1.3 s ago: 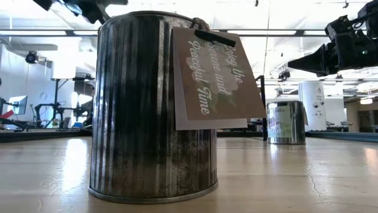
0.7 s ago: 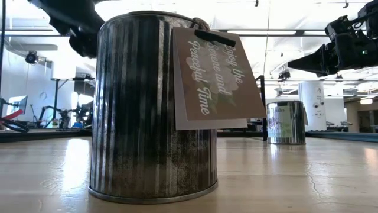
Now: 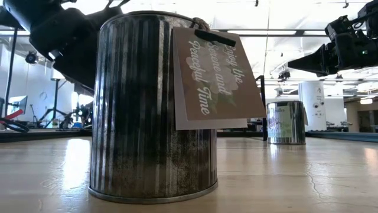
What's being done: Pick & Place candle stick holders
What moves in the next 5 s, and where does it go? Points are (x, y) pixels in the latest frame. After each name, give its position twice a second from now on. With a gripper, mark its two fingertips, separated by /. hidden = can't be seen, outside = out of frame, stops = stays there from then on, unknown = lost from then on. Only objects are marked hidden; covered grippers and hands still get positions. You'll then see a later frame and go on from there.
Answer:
robot's left gripper: (138, 95)/(131, 78) (158, 105)/(156, 89) (171, 110)/(175, 93) (181, 97)/(193, 80) (195, 51)/(216, 35) (190, 51)/(208, 42) (185, 67)/(205, 61) (182, 69)/(201, 64) (183, 67)/(203, 61) (185, 60)/(204, 56) (185, 30)/(205, 27)

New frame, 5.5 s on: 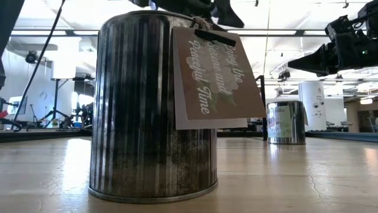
robot's left gripper: (225, 23)/(239, 13) (251, 55)/(257, 53) (235, 63)/(240, 63) (228, 65)/(233, 65) (243, 61)/(248, 61) (243, 69)/(247, 68) (238, 71)/(242, 70) (233, 71)/(237, 71) (240, 68)/(245, 67) (234, 7)/(237, 4) outside

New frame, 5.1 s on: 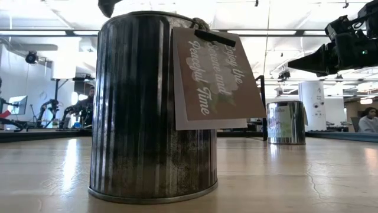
robot's left gripper: outside (120, 24)/(118, 19) (115, 53)/(112, 48) (105, 81)/(102, 77) (90, 112)/(86, 109) (84, 121)/(80, 119) stops
robot's right gripper: (288, 65)/(288, 65) (288, 65)/(288, 65) (288, 65)/(288, 65) (288, 45)/(288, 46) outside outside (270, 11)/(269, 13) (244, 20)/(243, 24) (230, 15)/(221, 57) (224, 15)/(198, 78) (190, 10)/(179, 64)

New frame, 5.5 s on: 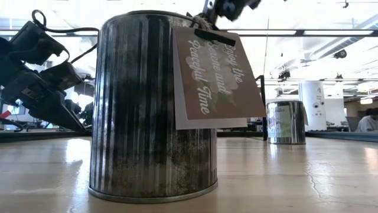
ribbed metal candle tin with brown tag: (154, 107) (154, 107) (154, 107) (154, 107) (154, 107) (154, 107) (154, 107) (153, 107) (153, 107) (152, 108) (141, 106)
robot's left gripper: (84, 122)/(80, 120) (86, 122)/(83, 120) (111, 86)/(110, 87) (113, 79)/(112, 78) (112, 81)/(112, 81) (112, 81)/(112, 81) (112, 82)/(111, 82) (111, 85)/(110, 84) stops
robot's right gripper: outside/(161, 39) outside/(159, 20) outside/(163, 28) outside/(163, 29) outside/(173, 29) outside/(175, 44) outside/(168, 41) (166, 1)/(161, 59) (164, 46)/(159, 83) (169, 78)/(160, 96) (151, 85)/(155, 93)

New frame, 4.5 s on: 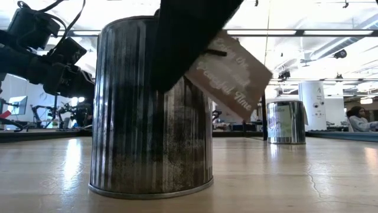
ribbed metal candle tin with brown tag: (152, 108) (141, 106) (171, 40) (204, 35) (208, 52) (211, 69) (210, 73) stops
robot's right gripper: (169, 78)/(160, 96) (151, 85)/(155, 93) (172, 34)/(176, 43) (203, 26)/(209, 35) (208, 51)/(222, 59) (203, 64)/(218, 68) (202, 70)/(217, 73) (200, 69)/(216, 72) (200, 68)/(216, 72) (198, 66)/(215, 71) (201, 63)/(218, 65)

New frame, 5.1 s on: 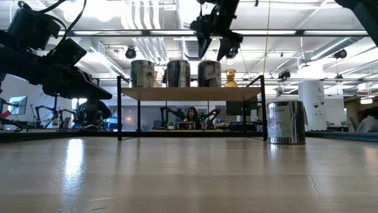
metal candle tin with green label: (286, 122) (286, 122) (286, 122) (286, 122) (286, 122) (286, 122) (286, 122) (284, 122) (279, 122) (278, 122) (279, 106)
robot's right gripper: (201, 59)/(217, 61) (219, 25)/(237, 28) (242, 6)/(266, 12) (270, 51)/(290, 57) (272, 80)/(289, 89) (277, 95)/(288, 103) (277, 100)/(288, 108) (281, 106)/(291, 115) (265, 117)/(278, 124) (267, 119)/(283, 126) (272, 113)/(286, 119)

